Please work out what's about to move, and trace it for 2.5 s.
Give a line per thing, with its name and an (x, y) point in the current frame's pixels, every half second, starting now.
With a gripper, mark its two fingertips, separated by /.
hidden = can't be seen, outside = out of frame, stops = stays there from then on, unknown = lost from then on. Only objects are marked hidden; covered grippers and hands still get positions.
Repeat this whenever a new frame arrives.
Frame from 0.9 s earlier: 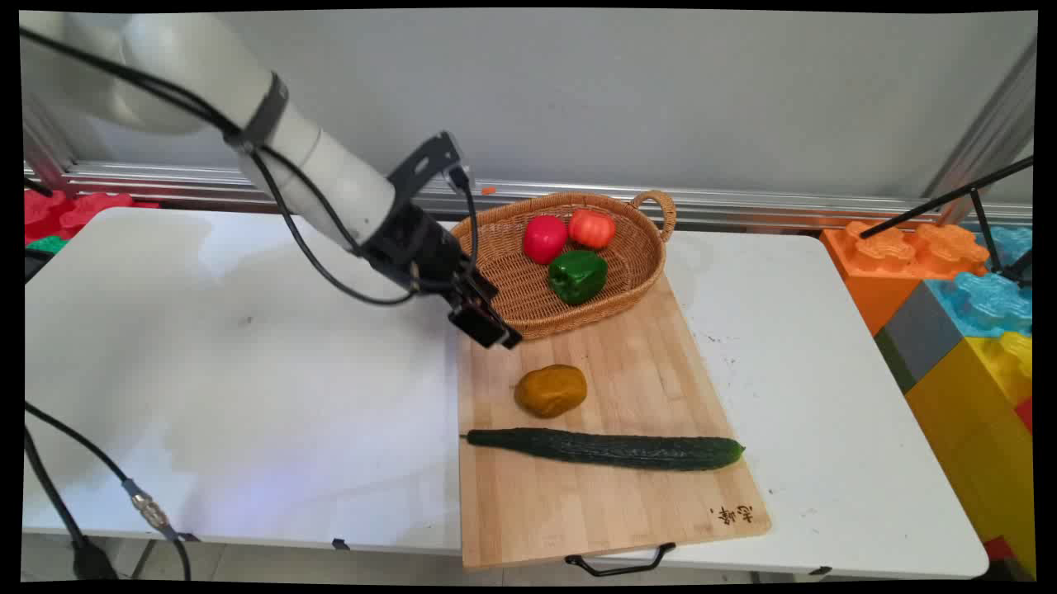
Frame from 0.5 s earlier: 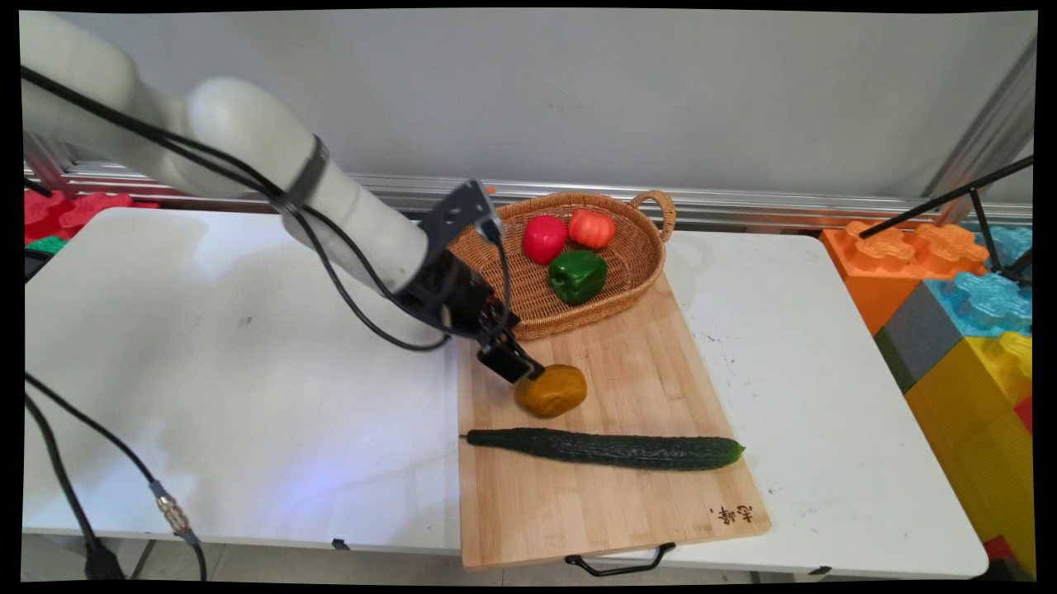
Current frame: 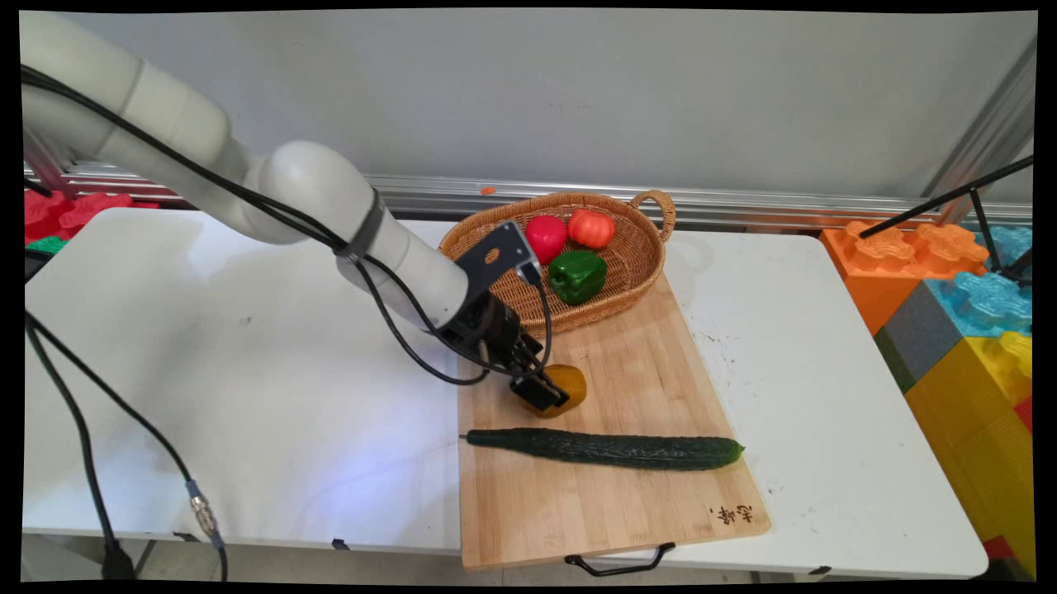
yellow-brown potato: (550, 389) (550, 389) (535, 333) (518, 273) (503, 223) (493, 239)
black robot gripper: (547, 408)/(565, 398) (550, 411)/(570, 398) (539, 351)/(555, 339) (527, 287)/(540, 277) (516, 233)/(525, 225) (506, 250)/(515, 240)

